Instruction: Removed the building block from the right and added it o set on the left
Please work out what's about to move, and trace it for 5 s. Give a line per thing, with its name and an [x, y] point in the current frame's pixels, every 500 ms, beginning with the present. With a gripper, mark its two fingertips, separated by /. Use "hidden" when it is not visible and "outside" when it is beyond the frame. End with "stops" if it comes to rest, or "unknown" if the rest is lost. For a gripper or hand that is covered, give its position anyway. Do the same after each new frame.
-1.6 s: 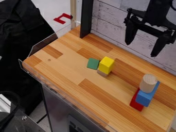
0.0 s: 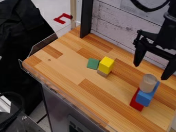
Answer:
wooden cylinder block: [148, 83] [148, 83] [148, 83] [148, 81] [148, 71] [142, 46] [125, 46] [111, 48] [109, 58] [108, 57] [108, 57]
black robot gripper: [136, 66]/[163, 79] [137, 72]/[164, 85] [135, 78]/[160, 90] [133, 81]/[155, 91] [137, 74]/[154, 82] [130, 51]/[148, 57] [114, 51]/[131, 56] [101, 53]/[117, 57] [100, 62]/[114, 66] [99, 61]/[113, 65] [97, 61]/[114, 65]

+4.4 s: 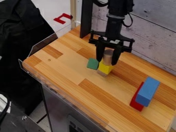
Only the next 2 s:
black robot gripper: [99, 61]/[114, 65] [97, 61]/[114, 65] [95, 60]/[115, 66] [102, 45]/[126, 53] [111, 30]/[136, 40]

